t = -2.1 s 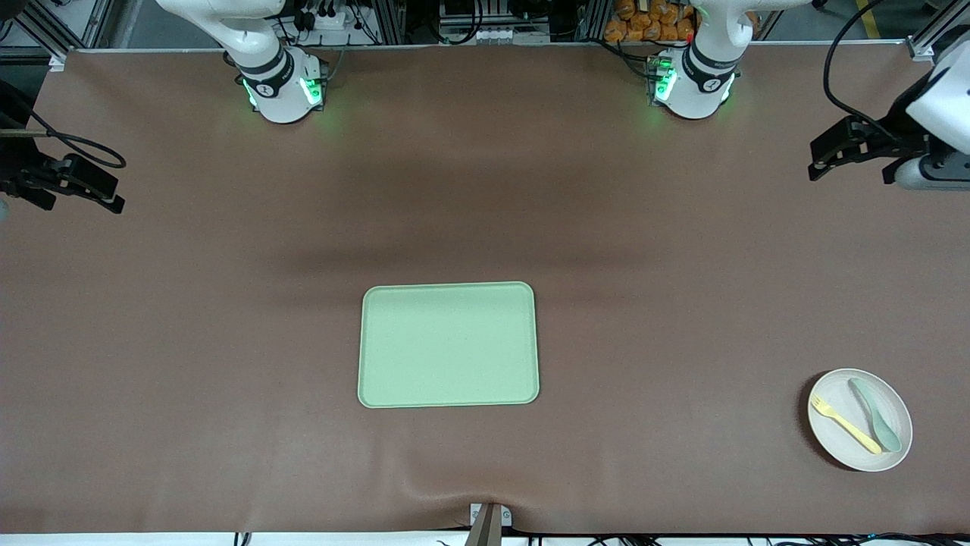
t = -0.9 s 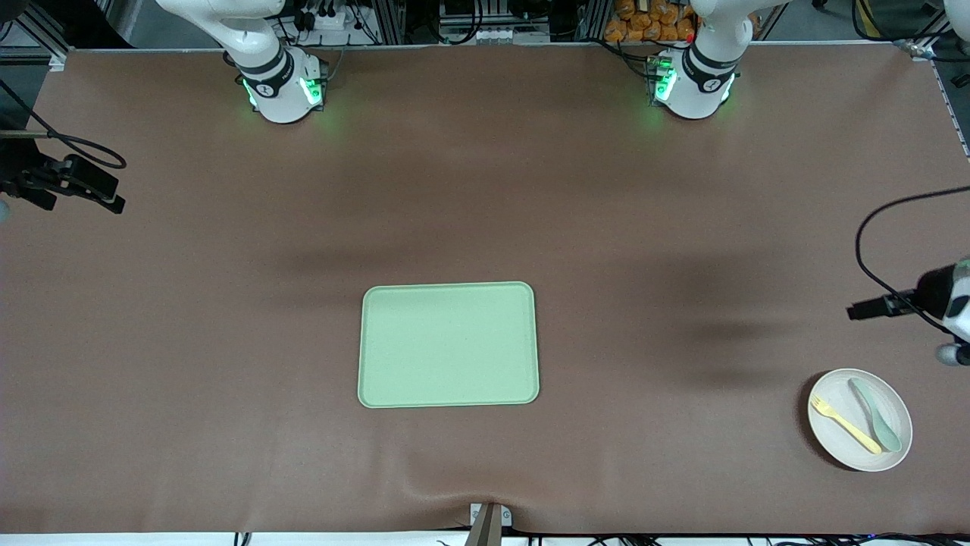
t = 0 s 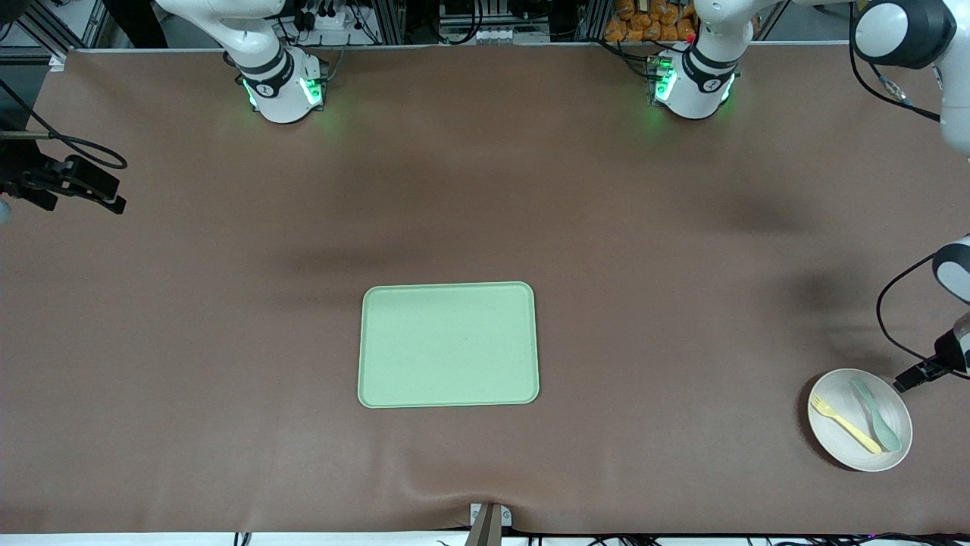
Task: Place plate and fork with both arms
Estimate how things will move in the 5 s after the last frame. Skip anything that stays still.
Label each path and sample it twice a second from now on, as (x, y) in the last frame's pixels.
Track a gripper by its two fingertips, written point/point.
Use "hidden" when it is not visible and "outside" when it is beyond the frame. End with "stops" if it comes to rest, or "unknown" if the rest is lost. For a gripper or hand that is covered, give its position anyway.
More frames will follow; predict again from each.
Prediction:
beige round plate: (859, 420) (859, 419) (859, 419) (860, 416) (860, 412) (840, 420) (762, 413) (587, 400) (473, 367) (451, 348) (458, 351)
yellow fork: (846, 425) (846, 424) (846, 423) (846, 419) (845, 413) (823, 421) (741, 417) (571, 402) (459, 367) (440, 346) (446, 347)
pale green spoon: (876, 417) (877, 417) (878, 417) (878, 416) (876, 416) (861, 424) (783, 421) (608, 411) (489, 381) (465, 364) (467, 369)
robot's left gripper: (902, 389)/(937, 372) (896, 393)/(931, 377) (892, 398)/(927, 383) (889, 399)/(917, 387) (893, 403)/(900, 400) (895, 411)/(897, 410) (817, 411)/(819, 411) (626, 404)/(628, 404) (515, 375)/(517, 375) (494, 356)/(496, 357) (495, 363)/(515, 366)

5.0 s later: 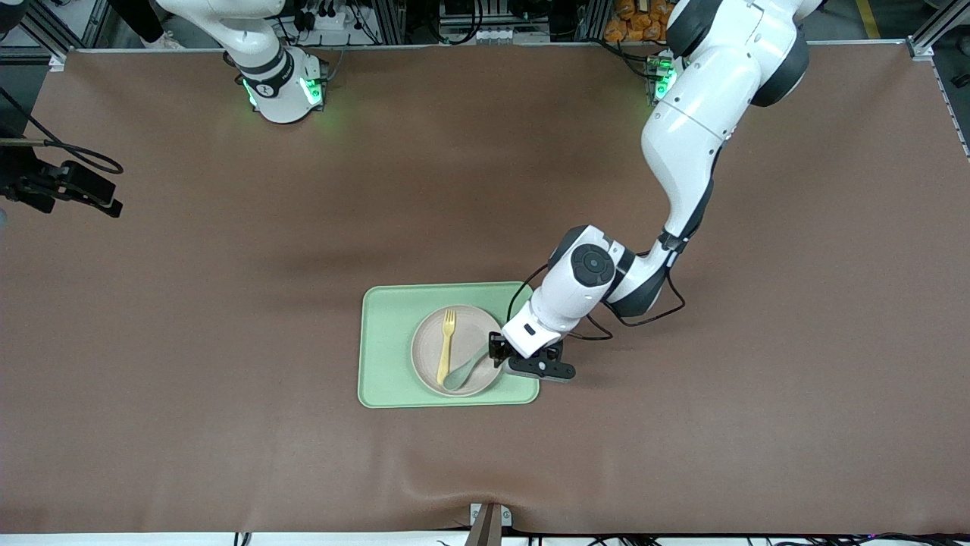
yellow fork: (446, 347) (447, 347) (447, 347) (447, 347) (447, 347) (447, 347) (447, 347) (447, 347) (446, 349) (440, 354) (412, 367)
robot's left gripper: (496, 362)/(513, 365) (547, 376)/(594, 372) (705, 332)/(755, 313) (787, 233)/(847, 222) (882, 148)/(948, 145) (861, 147)/(930, 148) (848, 174)/(919, 178) (854, 177)/(927, 184) stops
robot's right gripper: (54, 207)/(117, 211) (70, 211)/(132, 212) (190, 266)/(248, 257) (325, 312)/(374, 300) (395, 333)/(437, 326) (417, 345)/(449, 344) (426, 349)/(451, 348) (430, 349)/(449, 348) (439, 348)/(445, 348) (436, 352)/(440, 352) (405, 371)/(409, 372)

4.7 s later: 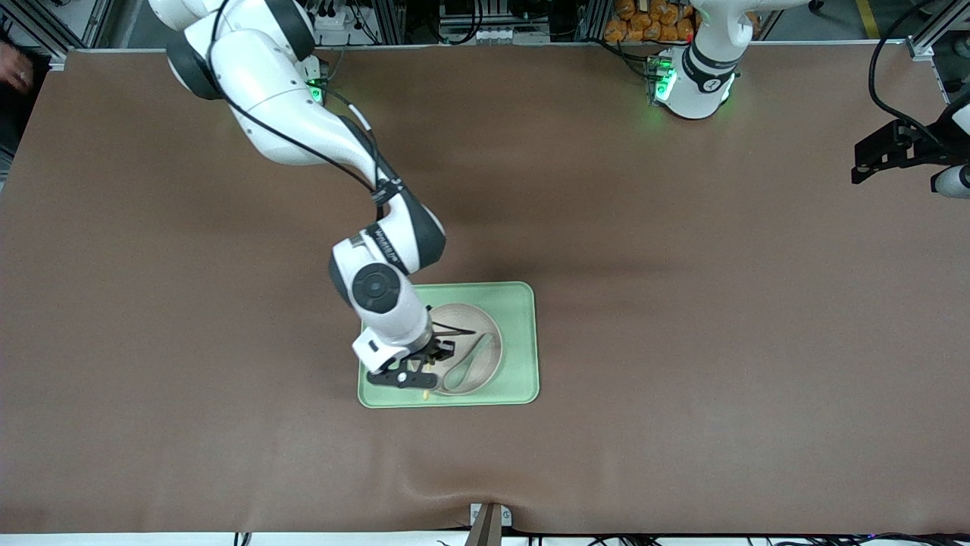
yellow fork: (427, 361) (398, 373) (391, 368) (387, 361) (397, 357) stops
robot's left gripper: (857, 178)/(929, 185) (859, 178)/(932, 185) (865, 179)/(938, 184) (867, 179)/(939, 184) (867, 179)/(939, 184) (867, 180)/(939, 185) (866, 181)/(938, 186) (867, 181)/(939, 186) (869, 181)/(941, 186) (855, 181)/(923, 188) (838, 187)/(901, 196)
robot's right gripper: (427, 360)/(431, 361) (395, 371)/(399, 371) (387, 367)/(390, 367) (382, 359)/(385, 358) (380, 355)/(398, 353) (362, 358)/(394, 354) (297, 364)/(341, 360) (197, 345)/(250, 345) (100, 292)/(162, 289) (37, 204)/(108, 202) (38, 185)/(109, 183)

